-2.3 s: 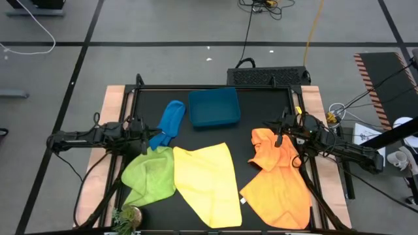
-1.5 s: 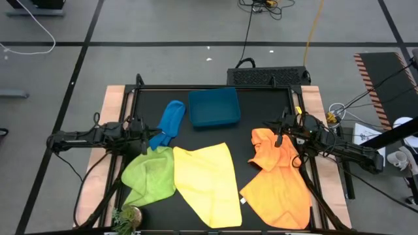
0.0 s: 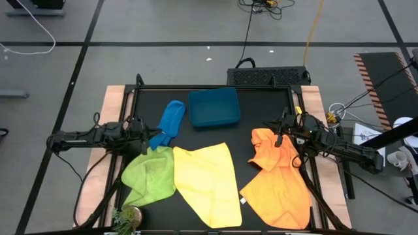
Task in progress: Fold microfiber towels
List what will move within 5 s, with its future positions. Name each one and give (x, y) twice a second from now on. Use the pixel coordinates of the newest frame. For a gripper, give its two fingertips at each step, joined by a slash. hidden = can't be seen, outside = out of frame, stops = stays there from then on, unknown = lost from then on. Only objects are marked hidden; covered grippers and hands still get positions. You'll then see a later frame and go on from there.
right gripper: (263, 122)/(263, 123) (263, 122)/(263, 123) (263, 122)/(263, 123) (263, 122)/(263, 123) (266, 123)/(266, 124) (270, 123)/(270, 125) (256, 130)/(256, 131) (244, 136)/(244, 137) (235, 141)/(234, 144) (228, 142)/(227, 149) (225, 140)/(223, 148)

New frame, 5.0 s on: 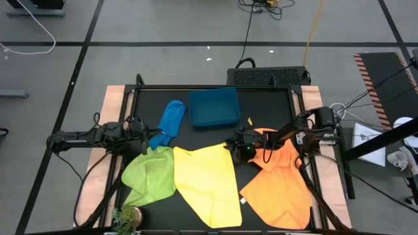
yellow microfiber towel: (209, 181) (209, 181) (210, 180) (212, 176) (215, 171) stops
left gripper: (162, 129)/(162, 131) (162, 129)/(162, 131) (162, 128)/(162, 130) (160, 126)/(160, 127) (159, 124)/(159, 125) (167, 127)/(167, 128) (179, 132)/(179, 134) (186, 133)/(186, 135) (193, 134)/(193, 136) (210, 158)/(210, 164) (223, 179)/(221, 187)
right gripper: (225, 140)/(223, 148) (225, 142)/(224, 146) (226, 142)/(226, 143) (231, 137)/(231, 138) (235, 132)/(235, 134) stops

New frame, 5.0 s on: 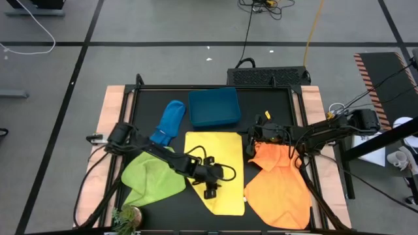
left gripper: (223, 179)/(221, 187) (217, 181)/(216, 187) (213, 184)/(213, 187) (207, 192)/(206, 194) (200, 202)/(199, 204) (192, 211)/(190, 212) (183, 212)/(181, 213) (186, 205)/(183, 208) (194, 178)/(191, 183) (195, 145)/(194, 151) (191, 137)/(191, 143)

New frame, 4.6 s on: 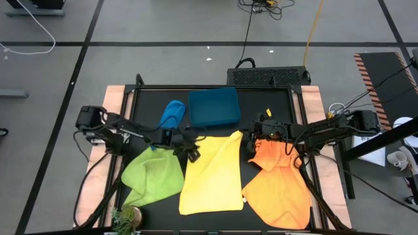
yellow microfiber towel: (213, 174) (213, 174) (213, 174) (213, 174) (215, 167) (218, 160) (218, 152) (217, 145) (215, 144) (214, 149) (214, 152)
left gripper: (194, 141)/(193, 147) (190, 136)/(191, 142) (193, 137)/(193, 142) (193, 138)/(193, 140) (192, 134)/(192, 136) (192, 130)/(192, 132) (192, 123)/(192, 125) (187, 118)/(187, 120) (184, 119)/(184, 121) (188, 137)/(188, 139) (191, 156)/(191, 158)
right gripper: (238, 130)/(238, 131) (238, 129)/(238, 131) (238, 129)/(238, 131) (238, 129)/(238, 131) (242, 125)/(242, 126) (246, 120)/(246, 121) (247, 110)/(247, 112) (247, 106)/(247, 108) (245, 109)/(245, 111) (244, 126)/(244, 127) (246, 143)/(246, 144)

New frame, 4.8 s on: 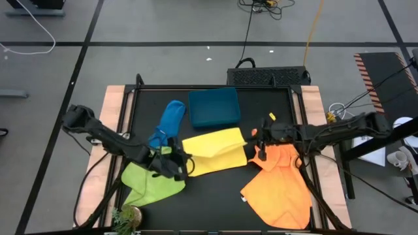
left gripper: (191, 155)/(191, 157) (191, 157)/(191, 159) (190, 159)/(190, 161) (188, 159)/(188, 161) (189, 162)/(189, 164) (192, 167)/(191, 173) (201, 159)/(201, 164) (209, 155)/(210, 159) (217, 158)/(218, 162) (217, 153)/(218, 157) (217, 150)/(219, 153)
right gripper: (245, 140)/(245, 142) (247, 146)/(247, 148) (248, 152)/(248, 154) (246, 154)/(246, 155) (243, 157)/(243, 160) (242, 159)/(245, 166) (243, 141)/(244, 147) (241, 131)/(241, 136) (237, 132)/(235, 136) stops

